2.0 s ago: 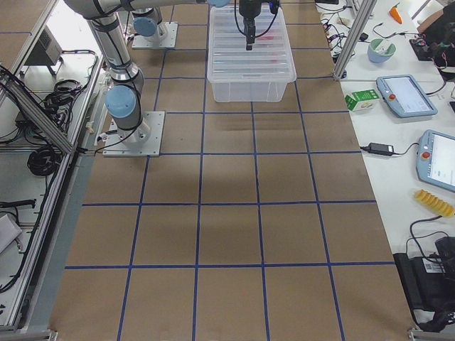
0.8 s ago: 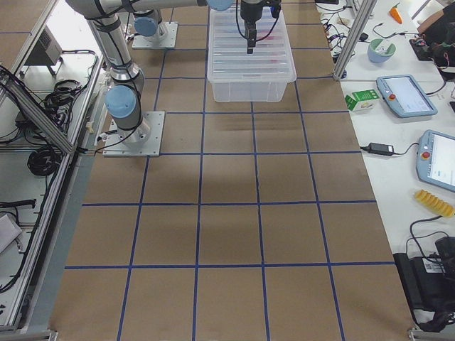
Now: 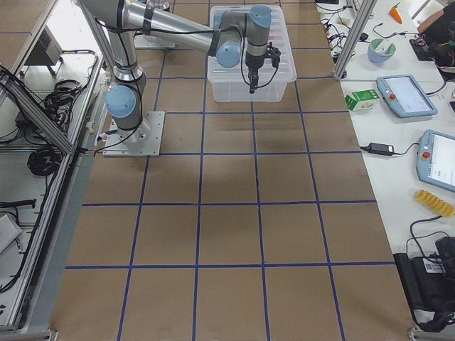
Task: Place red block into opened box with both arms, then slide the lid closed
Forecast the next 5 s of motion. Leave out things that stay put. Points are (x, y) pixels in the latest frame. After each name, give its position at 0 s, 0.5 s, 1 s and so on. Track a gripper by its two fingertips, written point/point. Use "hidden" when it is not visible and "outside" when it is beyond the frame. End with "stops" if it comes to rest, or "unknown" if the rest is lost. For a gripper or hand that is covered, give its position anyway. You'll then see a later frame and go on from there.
clear plastic box lid: (250, 43) (251, 50) (251, 57) (252, 64) (252, 67) stops
black robot gripper: (252, 93)/(252, 91) (253, 102)/(253, 99) (254, 110)/(254, 108) (256, 119)/(256, 116) (256, 123)/(256, 120) (256, 121)/(256, 118) (254, 96)/(254, 94) (253, 72)/(253, 69) (251, 50)/(251, 48) stops

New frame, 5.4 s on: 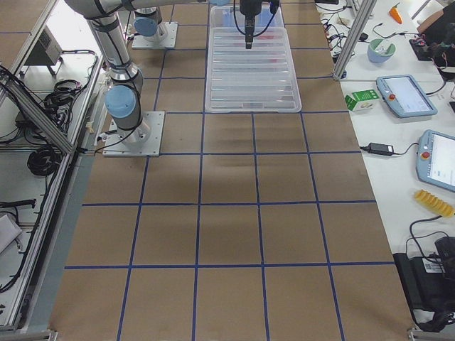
clear plastic box lid: (252, 70) (252, 70) (252, 70) (252, 70) (252, 70) (252, 61) (251, 53) (251, 49) (250, 45) stops
black robot gripper: (248, 48)/(248, 46) (254, 67)/(254, 65) (257, 86)/(257, 84) (254, 107)/(254, 105) (252, 129)/(252, 126) (252, 122)/(252, 119) (254, 107)/(254, 104) (257, 91)/(257, 89) (260, 75)/(260, 73) (255, 58)/(255, 56) (251, 48)/(251, 45)

